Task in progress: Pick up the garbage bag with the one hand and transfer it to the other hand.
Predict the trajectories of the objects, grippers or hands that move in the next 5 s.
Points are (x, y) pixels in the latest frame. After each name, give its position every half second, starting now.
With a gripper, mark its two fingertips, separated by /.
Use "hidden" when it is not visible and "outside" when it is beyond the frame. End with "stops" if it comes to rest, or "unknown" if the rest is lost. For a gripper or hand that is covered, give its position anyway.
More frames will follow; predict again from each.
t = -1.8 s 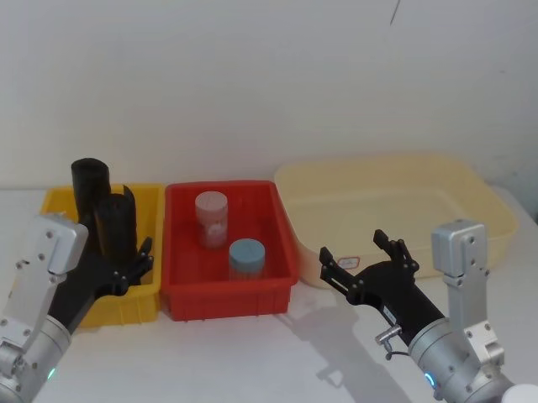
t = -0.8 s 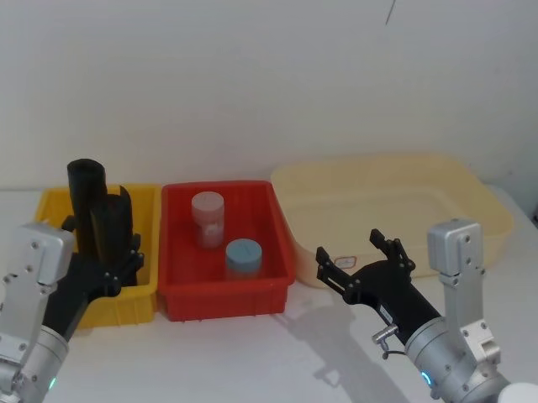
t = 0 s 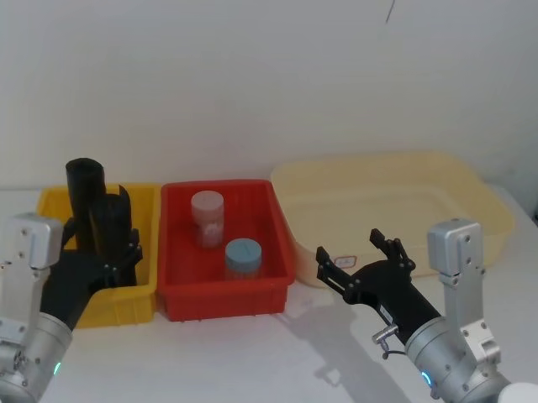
black garbage bag roll: (117, 241) (117, 241) (118, 236) (129, 201) (168, 150) (240, 151) (291, 174) (322, 188) (330, 190) stops
robot's left gripper: (80, 218)/(139, 231) (95, 207)/(146, 219) (108, 201)/(139, 208) (118, 156)/(149, 167) (167, 90)/(197, 108) (247, 97)/(272, 117) (309, 131)/(331, 148) (332, 141)/(354, 158) (339, 142)/(360, 159) stops
robot's right gripper: (320, 247)/(372, 229) (320, 247)/(372, 229) (320, 247)/(372, 229) (320, 247)/(372, 229) (320, 247)/(372, 229) (320, 247)/(372, 229) (320, 247)/(372, 229) (320, 247)/(372, 229) (309, 241)/(362, 225) (303, 228)/(355, 216) (300, 211)/(349, 201)

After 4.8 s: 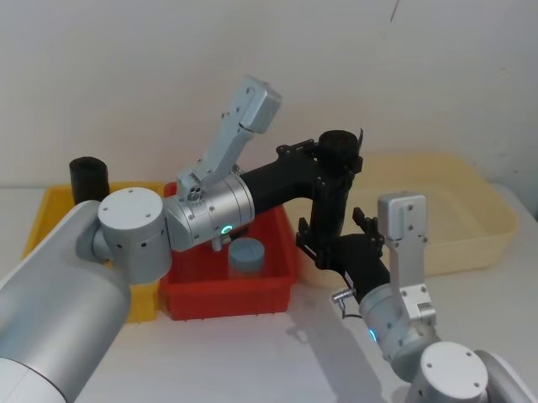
black garbage bag roll: (331, 191) (329, 191) (329, 189) (344, 181) (368, 170) (391, 164) (409, 177) (426, 191) (440, 201) stops
robot's left gripper: (341, 143)/(362, 160) (341, 143)/(363, 160) (341, 143)/(363, 160) (334, 137)/(370, 166) (332, 136)/(371, 168) (332, 136)/(371, 168) (332, 136)/(371, 168) (332, 136)/(371, 168) (331, 136)/(370, 168) (315, 119)/(358, 155) (263, 104)/(313, 144)
robot's right gripper: (300, 218)/(352, 207) (305, 204)/(341, 197) (310, 199)/(334, 195) (309, 198)/(334, 194) (327, 188)/(351, 185) (379, 165)/(403, 165) (414, 158)/(447, 159) (403, 135)/(456, 132) (371, 129)/(424, 120) (349, 147)/(400, 134) (313, 169)/(361, 150)

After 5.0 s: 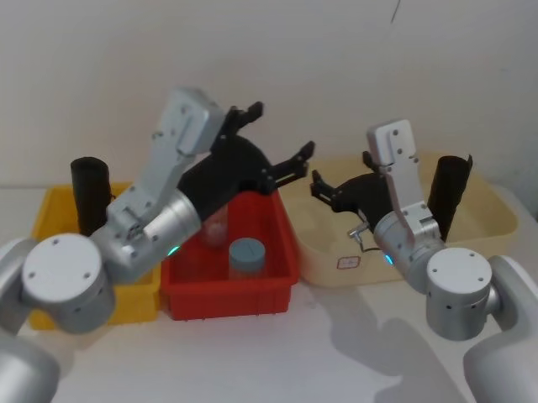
robot's left gripper: (263, 104)/(313, 144) (194, 130)/(251, 165) (168, 146)/(226, 178) (160, 150)/(220, 181) stops
robot's right gripper: (313, 169)/(361, 150) (269, 187)/(315, 163) (248, 206)/(293, 178) (246, 228)/(289, 199) (234, 248)/(277, 218) (221, 261)/(263, 230) (214, 266)/(256, 234) (213, 264)/(256, 235) (213, 263)/(255, 235) (214, 259)/(256, 232) (216, 250)/(259, 223)

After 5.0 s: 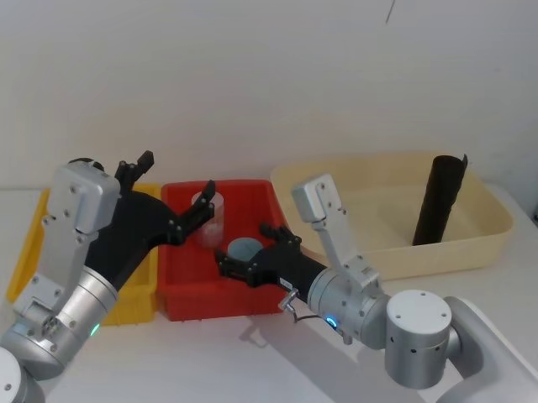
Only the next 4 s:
toothpick jar with blue lid: (246, 259) (248, 259) (248, 260) (251, 253) (267, 214) (284, 175) (306, 159) (336, 175) (353, 202)
robot's right gripper: (216, 250)/(259, 223) (217, 252)/(259, 226) (218, 254)/(259, 228) (221, 253)/(251, 233) (225, 236)/(252, 220) (249, 158)/(279, 147) (299, 122)/(329, 113) (325, 147)/(353, 135) (331, 178)/(369, 157)

